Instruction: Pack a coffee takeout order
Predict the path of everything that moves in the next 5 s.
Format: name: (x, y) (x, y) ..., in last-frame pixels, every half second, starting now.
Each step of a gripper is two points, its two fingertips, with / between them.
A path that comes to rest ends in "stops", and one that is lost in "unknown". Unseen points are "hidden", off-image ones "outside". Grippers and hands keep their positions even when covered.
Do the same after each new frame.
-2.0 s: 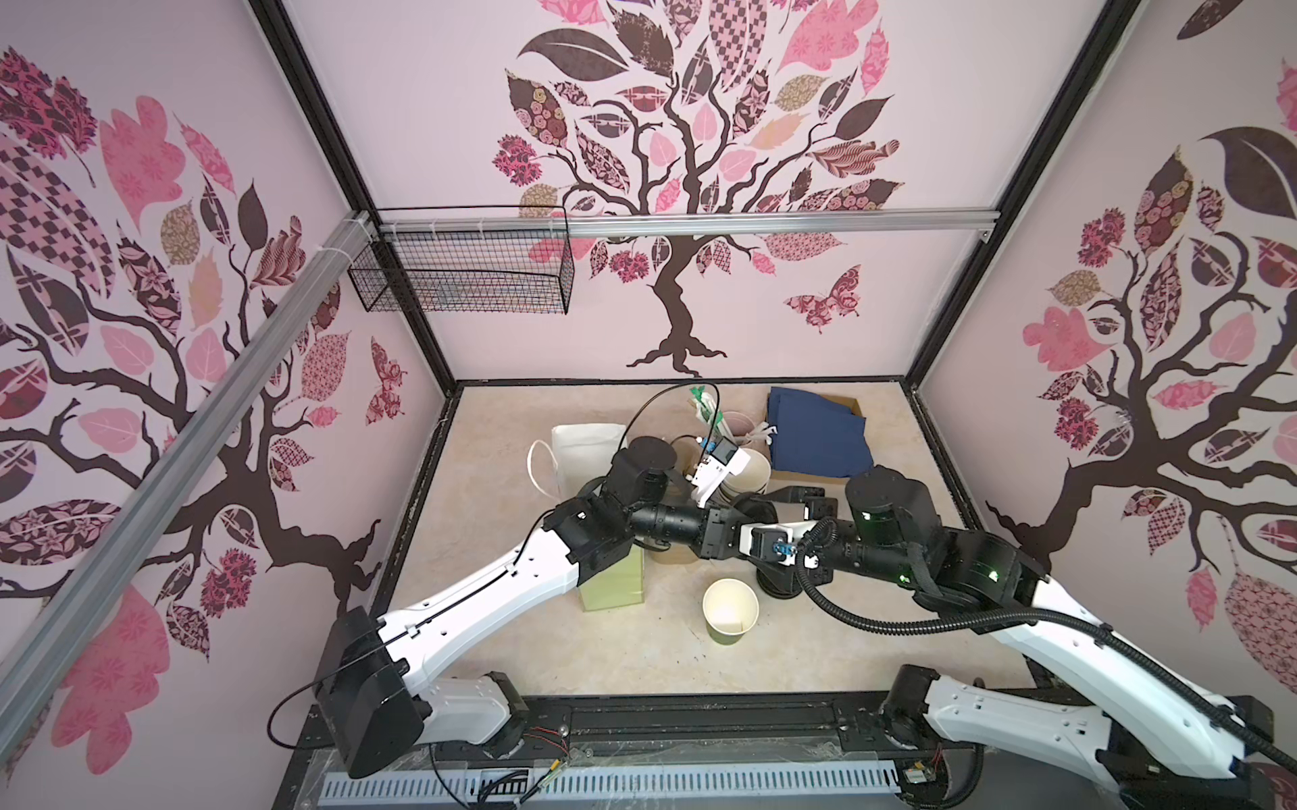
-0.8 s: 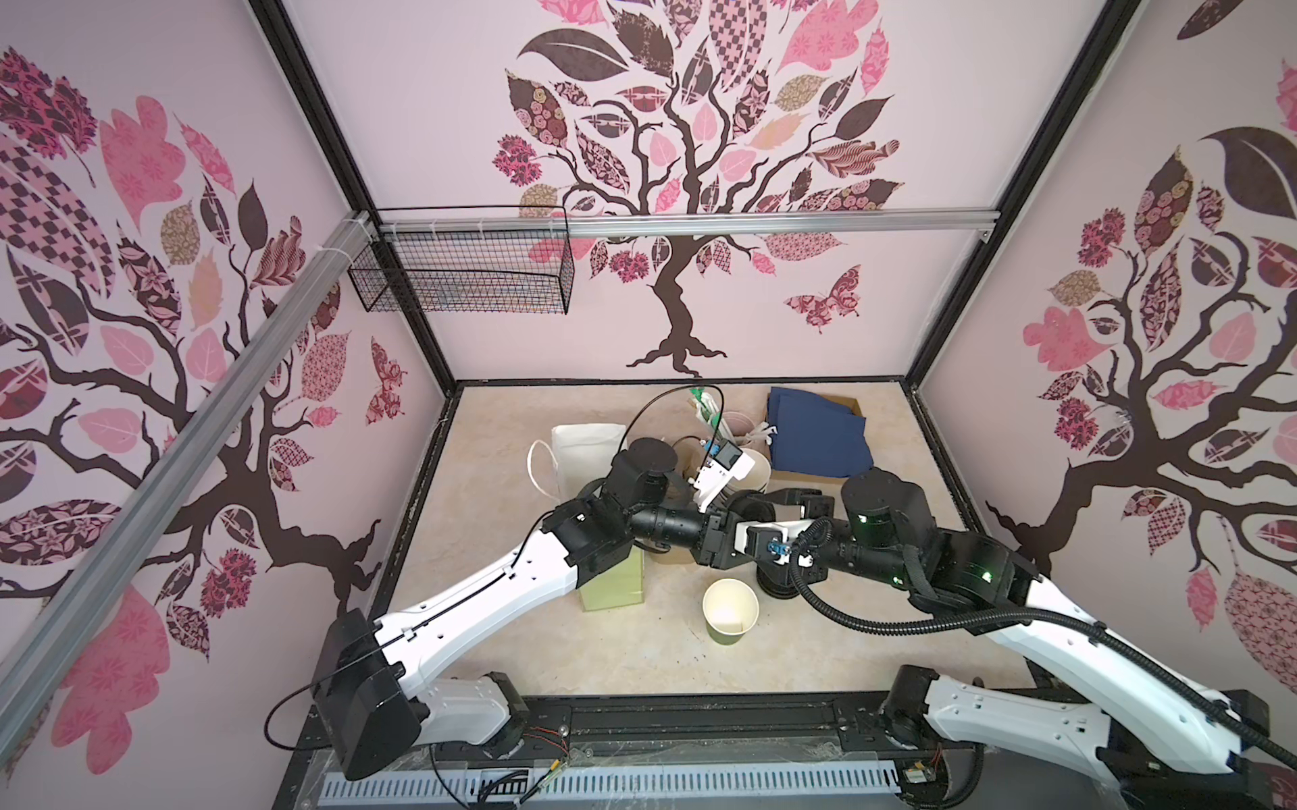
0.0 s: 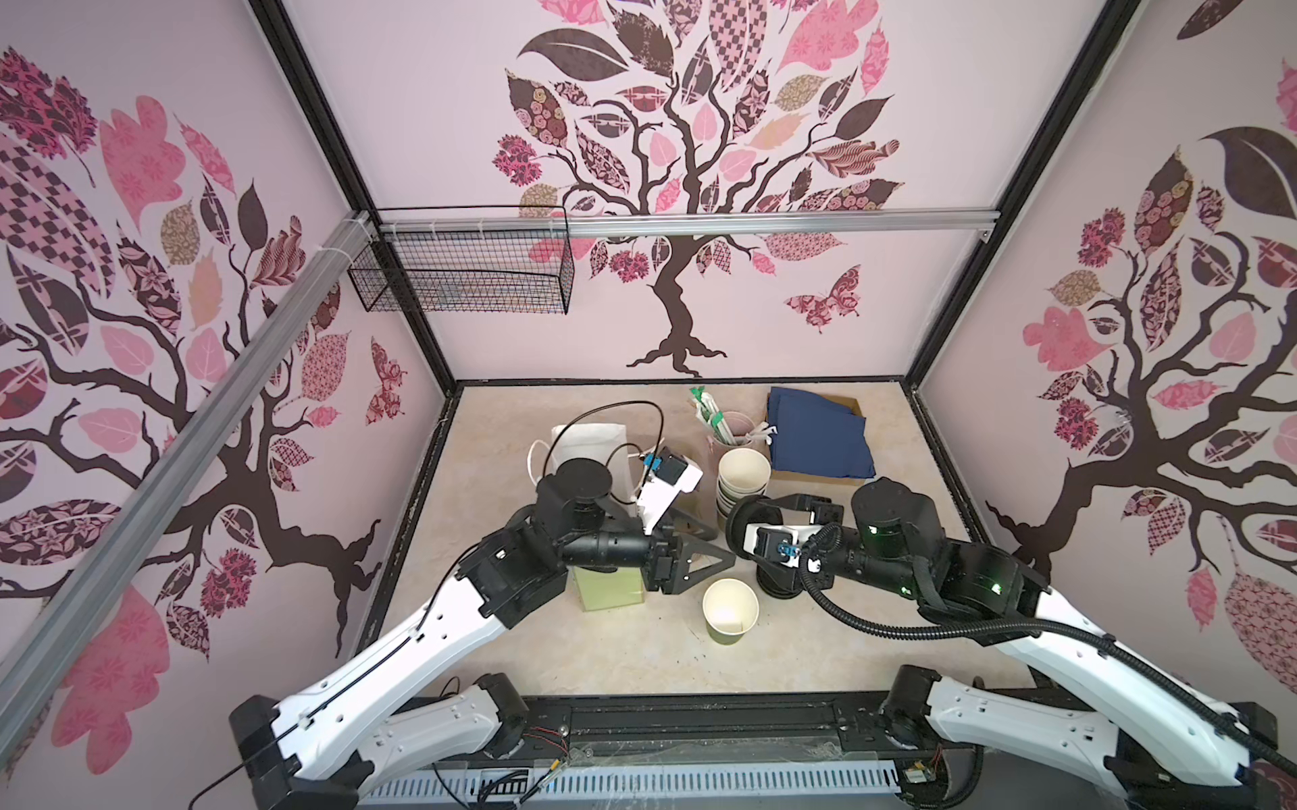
black plastic cup lid: (754, 529) (733, 558) (727, 598) stops
robot's left gripper: (717, 535)/(732, 563) (584, 451)/(620, 465) (522, 448)/(561, 440) (505, 456)/(543, 444) (504, 456)/(542, 445) (503, 456)/(541, 445) (502, 456)/(541, 446) (503, 456)/(541, 446) (506, 455)/(545, 446) (516, 454)/(556, 447) (539, 446)/(580, 446)
robot's right gripper: (751, 554)/(759, 504) (736, 582)/(741, 536) (729, 623)/(734, 579) (726, 627)/(732, 585) (726, 625)/(733, 583) (725, 629)/(734, 588) (725, 629)/(734, 588) (722, 627)/(732, 586) (724, 630)/(733, 588) (723, 631)/(732, 581) (709, 615)/(723, 564)

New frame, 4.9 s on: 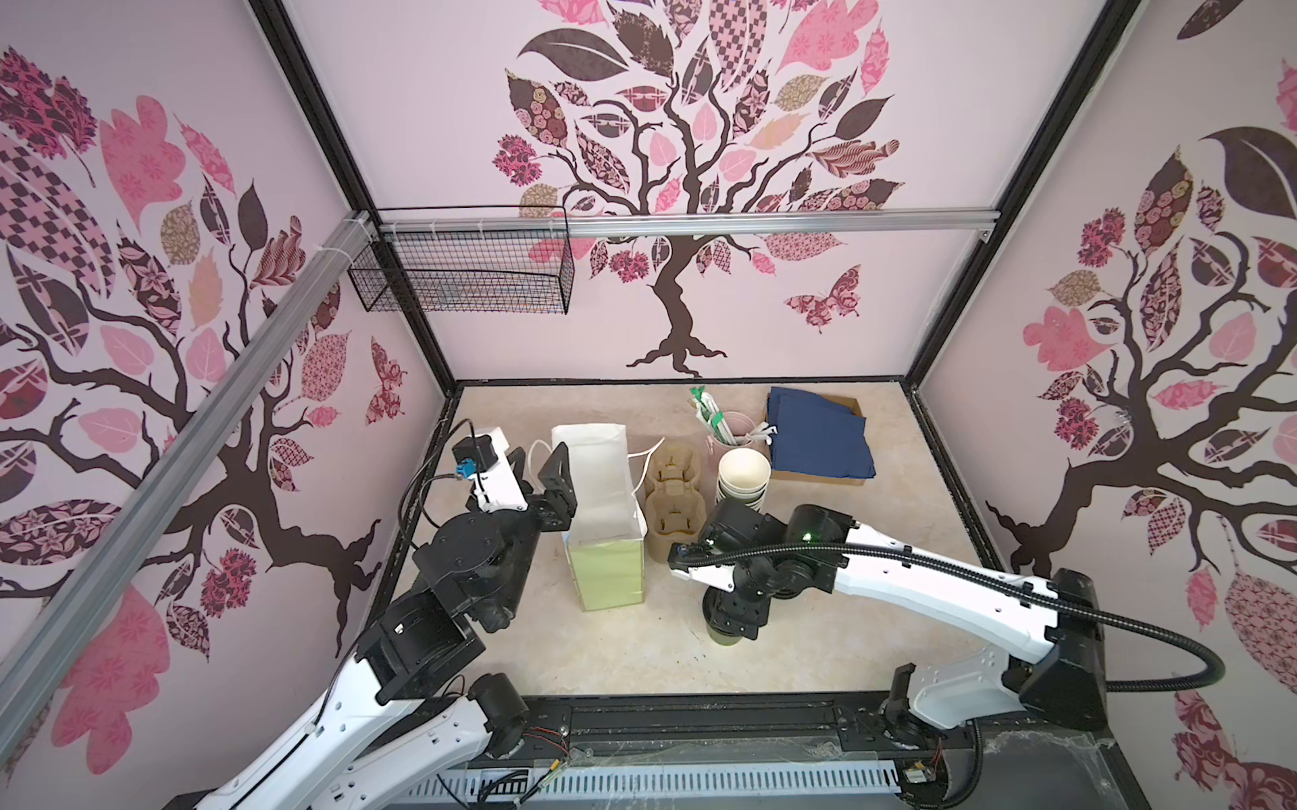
robot's left gripper: (532, 450)/(572, 447) (641, 439)/(679, 456) (678, 584)/(716, 609) (680, 623)/(719, 622) (681, 620)/(719, 611) (690, 611)/(729, 600) (694, 615)/(733, 605) stops
robot's right gripper: (716, 625)/(727, 574) (782, 534)/(825, 528) (774, 583)/(811, 585) (759, 601)/(787, 606) (743, 594)/(772, 600) (741, 596)/(772, 602) (743, 593)/(776, 600) (746, 601)/(778, 608) (743, 593)/(774, 600) (738, 591)/(763, 597) (737, 576)/(764, 582)

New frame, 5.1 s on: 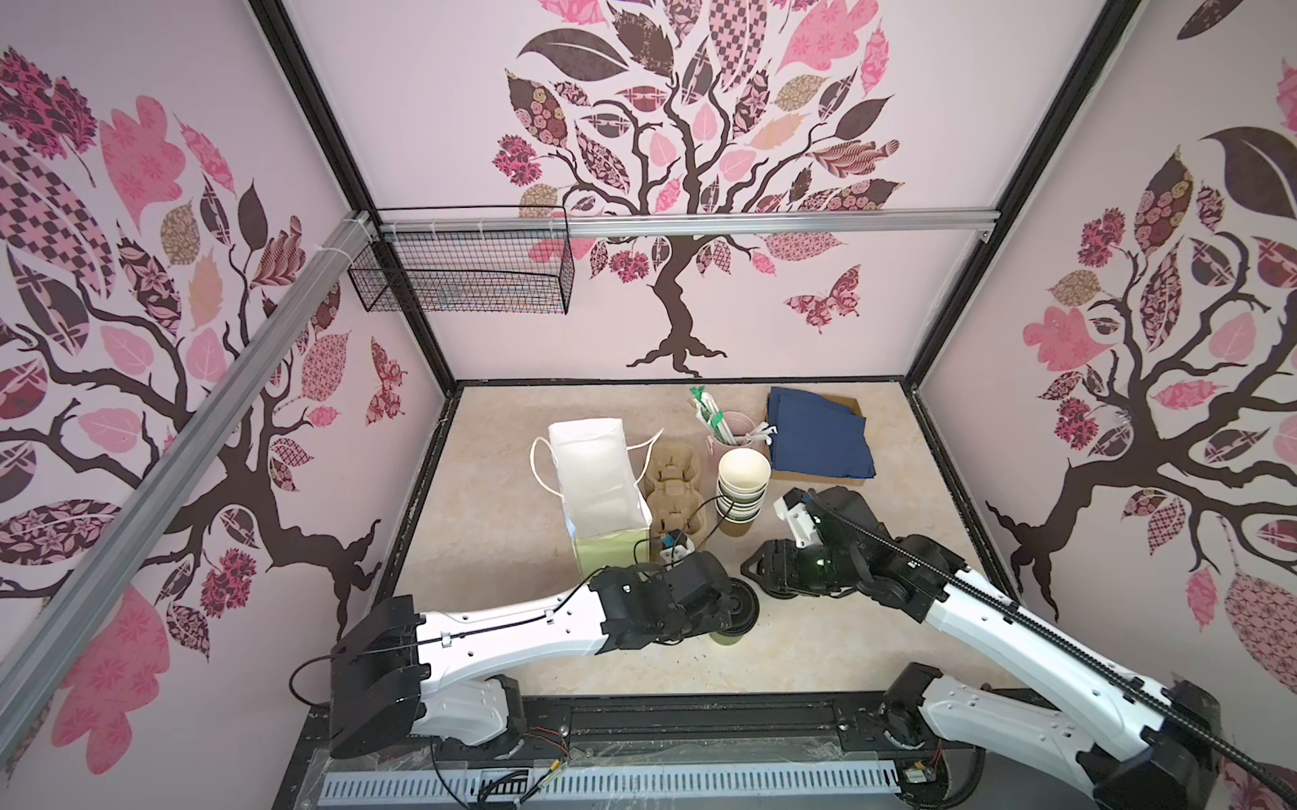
robot's right gripper: (742, 570)/(766, 575) (752, 592)/(771, 598) (747, 592)/(765, 598) (750, 589)/(772, 596) (755, 620)/(775, 625) (746, 626)/(767, 632) (745, 625)/(766, 631) (744, 627)/(765, 632) (744, 620)/(769, 624) (742, 589)/(775, 597) (734, 596)/(770, 607)

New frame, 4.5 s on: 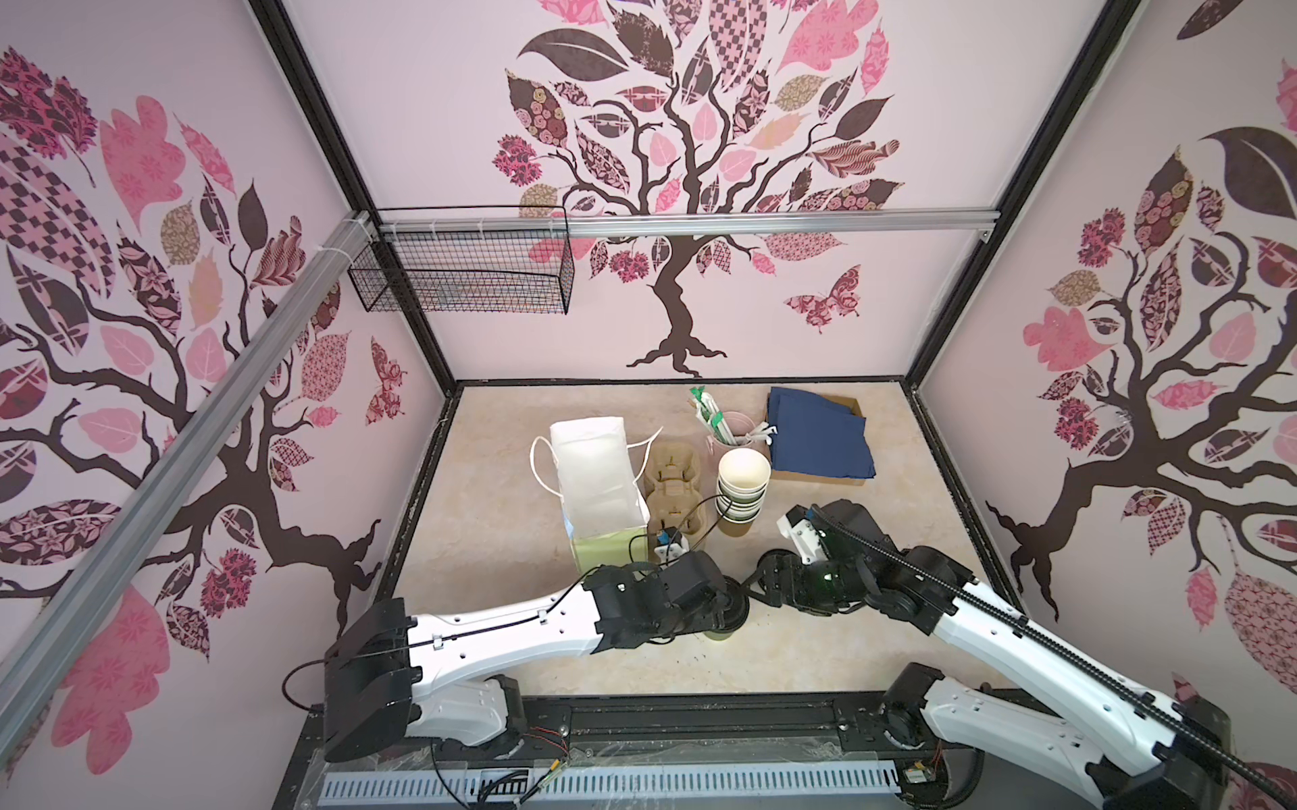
black plastic cup lid: (722, 599) (723, 599) (724, 599) (725, 599) (726, 599) (726, 599) (726, 599) (726, 599) (740, 601) (754, 608) (748, 616)
green paper cup: (722, 607) (723, 607) (723, 607) (723, 607) (723, 607) (723, 607) (723, 607) (723, 607) (739, 609) (752, 616) (748, 622)
robot's left gripper: (686, 611)/(721, 606) (682, 606)/(724, 602) (660, 607)/(690, 599) (679, 608)/(702, 602) (669, 608)/(696, 603) (653, 601)/(685, 597) (623, 593)/(655, 586) (619, 592)/(652, 585) (626, 588)/(659, 583) (645, 588)/(679, 587) (684, 602)/(715, 601)
robot's right gripper: (742, 589)/(775, 597) (734, 596)/(770, 607) (732, 596)/(768, 607) (733, 597)/(769, 608) (732, 597)/(769, 608) (719, 585)/(767, 582) (708, 599)/(759, 580) (703, 611)/(753, 587) (722, 611)/(771, 586) (736, 621)/(786, 595) (735, 619)/(784, 598)

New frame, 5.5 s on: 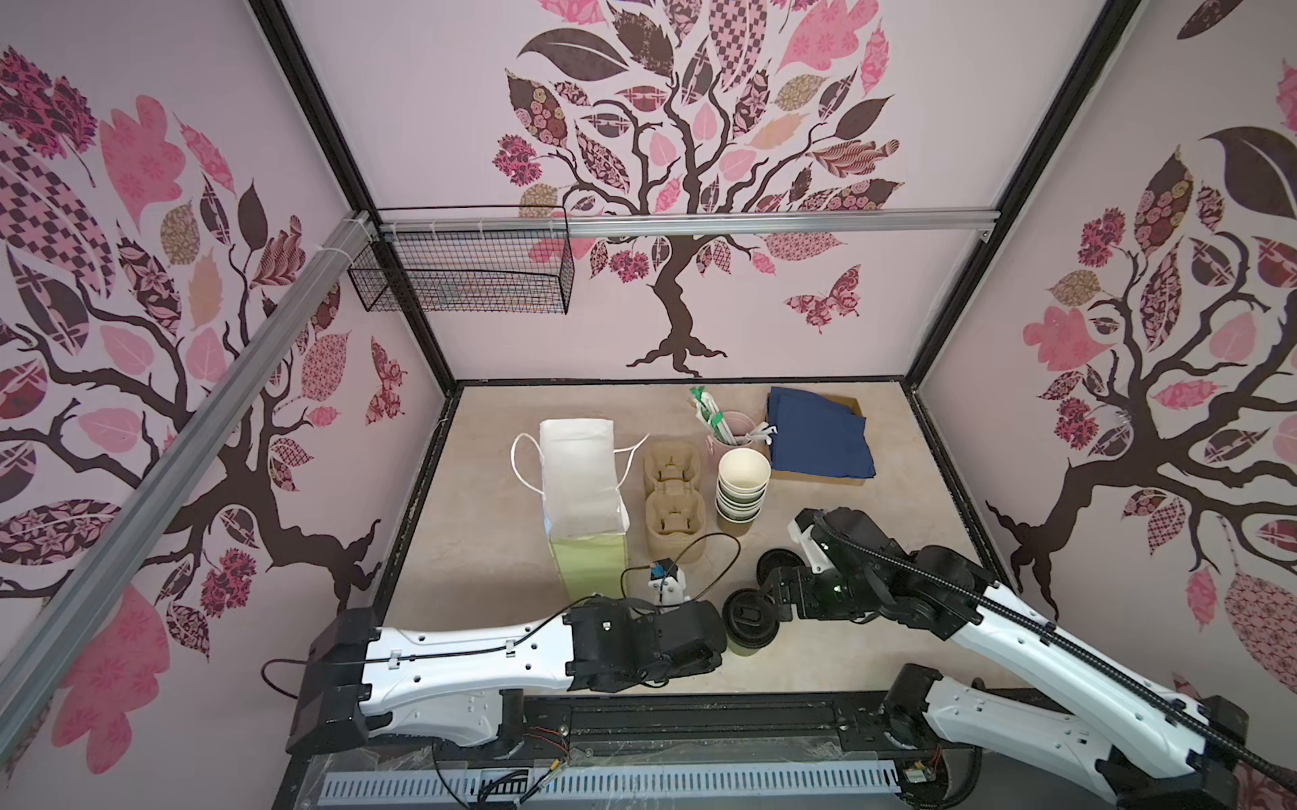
robot's left gripper: (691, 649)/(715, 645) (699, 644)/(724, 637) (704, 635)/(726, 626) (706, 637)/(727, 628) (711, 638)/(730, 630) (722, 637)/(739, 629) (717, 634)/(738, 628) (707, 614)/(730, 608) (716, 592)/(744, 585) (723, 603)/(757, 596) (727, 610)/(758, 604)
robot's right gripper: (756, 600)/(800, 601) (755, 613)/(793, 620) (750, 612)/(788, 621) (750, 616)/(788, 625) (753, 623)/(791, 631) (754, 624)/(791, 632) (757, 619)/(795, 628) (763, 601)/(801, 612) (788, 626)/(824, 638) (773, 645)/(813, 660) (771, 639)/(810, 653)

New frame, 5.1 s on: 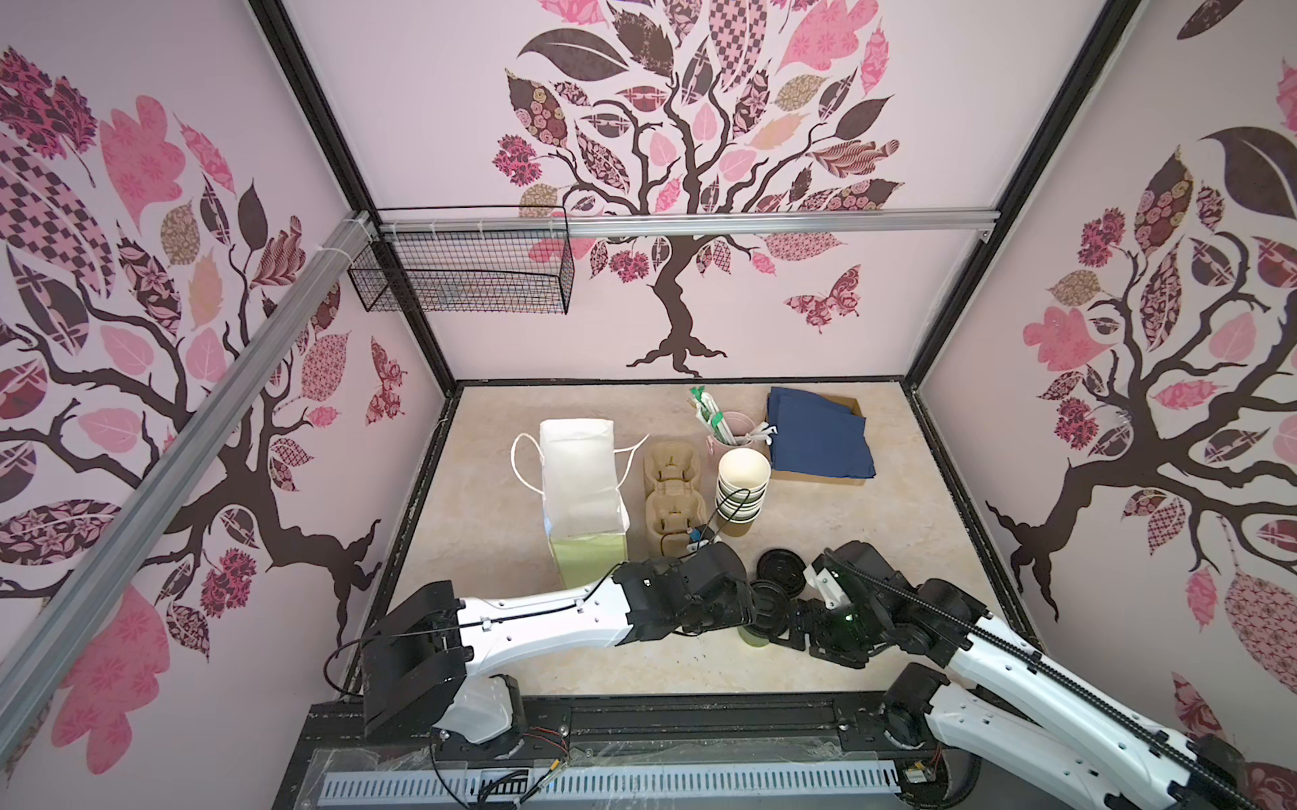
robot's left gripper: (728, 610)/(758, 604) (729, 611)/(758, 604) (729, 611)/(758, 604) (729, 610)/(758, 603) (732, 604)/(769, 598) (736, 579)/(780, 576) (684, 442)/(733, 436) (639, 432)/(684, 423) (681, 463)/(724, 460) (649, 452)/(691, 442) (649, 451)/(692, 441)
robot's right gripper: (771, 638)/(810, 652) (772, 637)/(810, 652) (772, 638)/(809, 653) (774, 604)/(814, 617) (778, 595)/(820, 605) (789, 585)/(839, 593) (781, 537)/(835, 541) (768, 522)/(813, 527) (755, 533)/(805, 536) (747, 604)/(801, 587) (744, 608)/(790, 592)

